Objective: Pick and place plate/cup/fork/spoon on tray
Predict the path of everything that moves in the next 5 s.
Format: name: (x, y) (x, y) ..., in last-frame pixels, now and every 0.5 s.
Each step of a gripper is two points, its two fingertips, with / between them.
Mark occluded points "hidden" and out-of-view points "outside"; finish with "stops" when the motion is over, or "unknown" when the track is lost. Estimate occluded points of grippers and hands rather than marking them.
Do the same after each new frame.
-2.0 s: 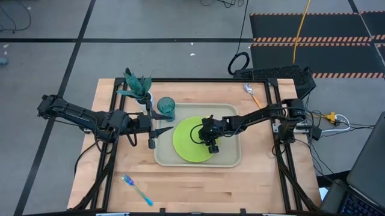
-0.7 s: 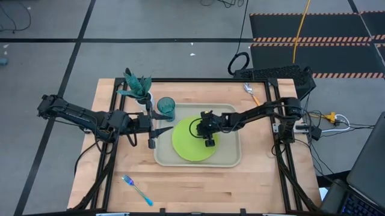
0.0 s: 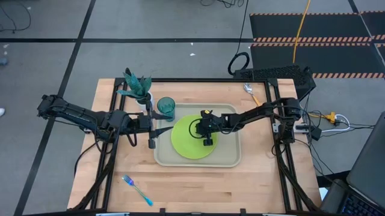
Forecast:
robot's left gripper: (173, 118)/(173, 127) (173, 118)/(174, 127) (173, 118)/(174, 127) (173, 118)/(174, 127) (173, 118)/(174, 127) (173, 118)/(174, 127) (173, 118)/(173, 127) (172, 119)/(173, 128) (168, 123)/(168, 132) stops
robot's right gripper: (195, 131)/(195, 127) (193, 132)/(193, 128) (194, 137)/(193, 132) (192, 139)/(191, 134) (192, 139)/(192, 135) (191, 141)/(191, 137) (204, 118)/(205, 113) (239, 96)/(243, 92) (251, 99)/(255, 96) stops

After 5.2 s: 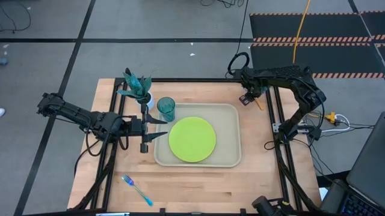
spoon with wooden handle: (253, 95) (255, 99) (254, 101) (252, 103) hidden hidden (229, 137) (223, 140) stops
robot's left gripper: (168, 123)/(168, 132) (168, 123)/(168, 132) (168, 123)/(168, 132) (168, 123)/(168, 132) (167, 122)/(167, 131) (162, 106)/(165, 115) stops
robot's right gripper: (252, 98)/(255, 96) (255, 104)/(258, 101) (253, 106)/(254, 105) (254, 107)/(254, 106) (246, 120)/(247, 120) (230, 132)/(230, 132) (229, 138)/(229, 138) (227, 138)/(232, 134) (226, 142)/(229, 136) (223, 138)/(222, 132) (223, 141)/(221, 135)

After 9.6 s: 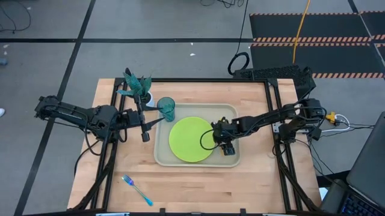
lime green plate: (192, 139) (192, 139) (192, 139) (192, 139) (192, 139) (191, 142) (191, 143) (194, 140) (198, 141) (201, 142) (202, 143)
beige tray: (197, 135) (197, 135) (197, 135) (197, 135) (197, 135) (196, 138) (196, 140) (200, 136) (203, 136) (207, 136) (208, 136)
spoon with wooden handle: (221, 138) hidden (227, 134) (229, 134) (230, 137) (231, 140) (230, 142) (234, 133) stops
robot's right gripper: (221, 145)/(219, 136) (224, 141)/(226, 133) (222, 136)/(226, 129) (224, 134)/(228, 127) (228, 137)/(233, 130) (229, 144)/(232, 138) (229, 143)/(232, 137) (231, 135)/(233, 129) (232, 134)/(233, 131) stops

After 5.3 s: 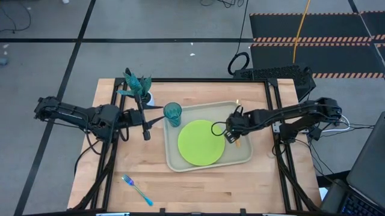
robot's right gripper: (233, 133)/(238, 130) (232, 132)/(237, 129) (234, 132)/(239, 130) (232, 132)/(237, 130) (219, 126)/(224, 124) (210, 130)/(214, 127) (192, 122)/(195, 120) (204, 129)/(207, 127) (231, 126)/(236, 123) (235, 133)/(241, 130) (233, 135)/(238, 132)

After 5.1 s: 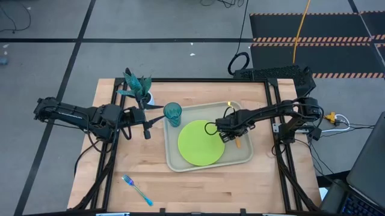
lime green plate: (202, 143) (202, 143) (202, 143) (202, 143) (202, 143) (203, 144) (203, 144) (203, 144) (202, 144) (200, 144) (194, 146)
beige tray: (208, 136) (208, 136) (208, 136) (208, 136) (208, 137) (209, 138) (209, 138) (209, 138) (208, 138) (206, 138) (200, 139)
spoon with wooden handle: (235, 131) (235, 131) (237, 132) (238, 132) (240, 133) (240, 134) (238, 134) (238, 134) (238, 134) (236, 135) (230, 139)
robot's right gripper: (233, 135)/(238, 132) (235, 135)/(237, 133) (240, 135)/(241, 134) (239, 138)/(241, 137) (243, 141)/(245, 140) (241, 144)/(242, 143) (239, 143)/(241, 142) (249, 132)/(251, 131) (255, 139)/(257, 138) (251, 141)/(253, 141) (244, 147)/(246, 147)

